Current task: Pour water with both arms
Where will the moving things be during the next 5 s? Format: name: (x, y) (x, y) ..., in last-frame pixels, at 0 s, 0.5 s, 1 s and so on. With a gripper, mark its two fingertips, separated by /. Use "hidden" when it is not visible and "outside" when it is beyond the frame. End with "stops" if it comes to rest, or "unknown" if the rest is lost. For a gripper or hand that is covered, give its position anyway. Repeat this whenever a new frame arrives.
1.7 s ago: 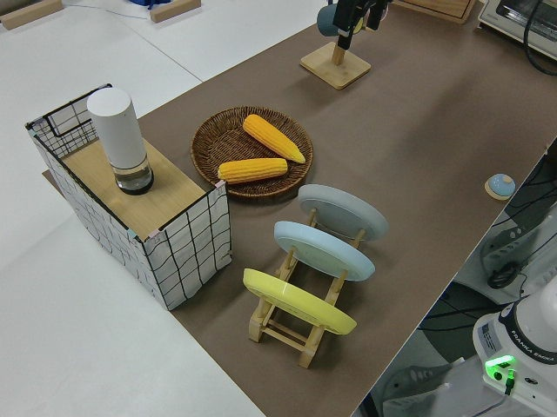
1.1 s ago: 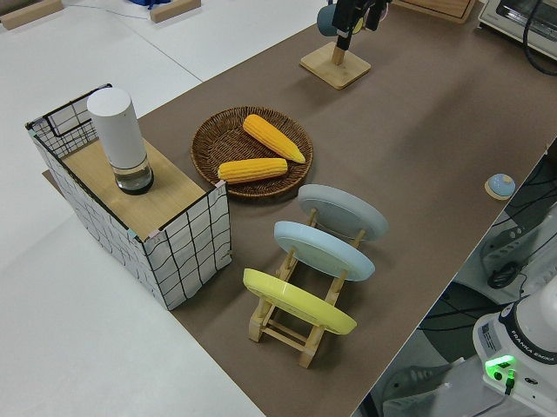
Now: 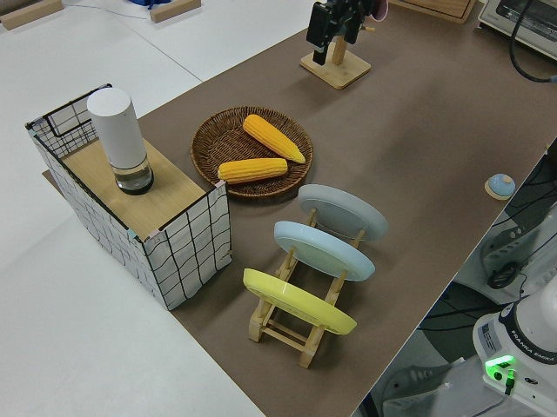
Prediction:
robot's left gripper: (348, 44)/(319, 63) (301, 70)/(264, 90) (257, 114)/(211, 134) (224, 138)/(172, 160) (184, 131)/(133, 157) (156, 129)/(109, 158) (143, 130)/(98, 160) (140, 133)/(95, 164) (132, 137)/(102, 158) stops
robot's right gripper: outside outside outside outside outside outside outside/(379, 1) outside outside stops

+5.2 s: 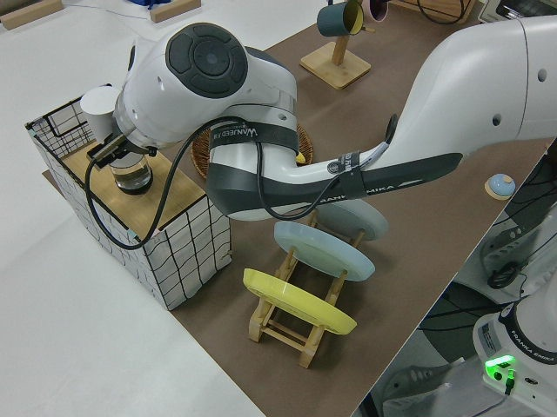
white and clear water bottle: (118, 141) (118, 141) (118, 141) (118, 141) (118, 141) (118, 141) (118, 140) (117, 136) (118, 132) (121, 124) (124, 117)
pink mug: (372, 6) (372, 5) (373, 4) (373, 3) (374, 3) (375, 3) (376, 2) (378, 1) (379, 1) stops
robot's left gripper: (132, 137)/(102, 157) (132, 137)/(102, 157) (132, 137)/(102, 157) (132, 137)/(102, 157) (132, 137)/(102, 157) (132, 137)/(102, 157) (132, 137)/(102, 157) (131, 135)/(102, 155) (131, 131)/(101, 151) (134, 125)/(104, 145) (140, 115)/(109, 136)
robot's right gripper: outside/(366, 1) outside outside outside outside outside outside outside outside outside outside

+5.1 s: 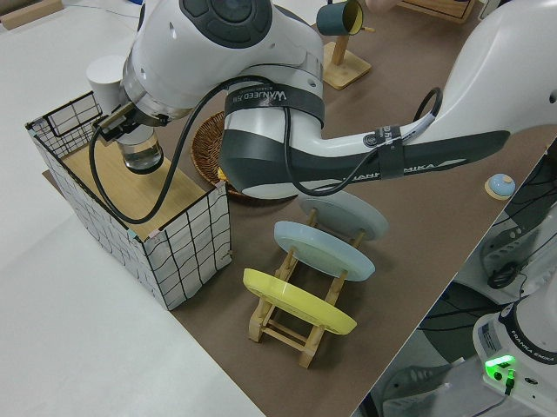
white and clear water bottle: (125, 115) (141, 97) (157, 79) (193, 67) (232, 56) (273, 57) (316, 72) (347, 80) (371, 83) (377, 85) (377, 88)
pink mug: (383, 0) hidden hidden hidden hidden hidden (411, 57) (401, 72) (385, 95) (376, 109) (369, 120)
robot's left gripper: (142, 112)/(111, 133) (155, 99)/(124, 120) (174, 80)/(144, 101) (203, 60)/(175, 81) (246, 56)/(222, 75) (290, 63)/(270, 82) (328, 77)/(310, 96) (363, 80)/(346, 98) (383, 84)/(367, 99) (383, 88)/(367, 104) (383, 93)/(367, 108)
robot's right gripper: outside outside outside outside outside (445, 14)/(444, 15) (429, 39)/(428, 39) (406, 78)/(404, 79) (396, 96)/(393, 96) (385, 126)/(382, 126) (381, 130)/(378, 130)

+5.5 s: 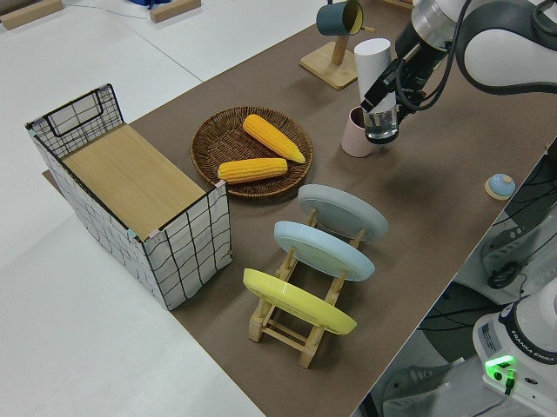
white and clear water bottle: (377, 91) (384, 97) (391, 102) (397, 108) (400, 117) (403, 126) (404, 132) stops
robot's left gripper: (382, 93)/(366, 108) (384, 97)/(368, 113) (392, 108)/(376, 122) (406, 110)/(389, 122) (417, 114)/(399, 125) (415, 128)/(397, 138) (407, 134)/(390, 143) (410, 135)/(392, 145) (407, 137)/(389, 146) (408, 133)/(390, 143) (410, 137)/(392, 147)
robot's right gripper: (391, 126)/(370, 125) (398, 109)/(374, 110) (406, 65)/(389, 73) (423, 9)/(414, 22) outside outside outside stops

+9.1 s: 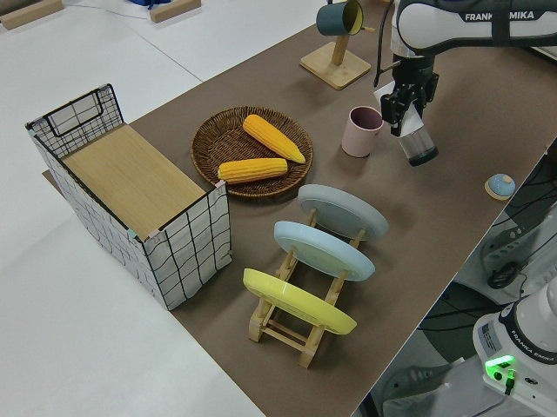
white and clear water bottle: (406, 123) (408, 131) (402, 129) (381, 112) (359, 86) (330, 51) (285, 42) (239, 34) (188, 56) (145, 80) (132, 113)
robot's left gripper: (414, 125)/(396, 136) (417, 135)/(401, 147) (412, 134)/(398, 147) (389, 117)/(375, 131) (361, 88)/(347, 102) (338, 49)/(324, 63) (296, 33)/(282, 49) (241, 30)/(225, 47) (185, 33)/(162, 52) (154, 81)/(126, 101) (142, 114)/(108, 132)

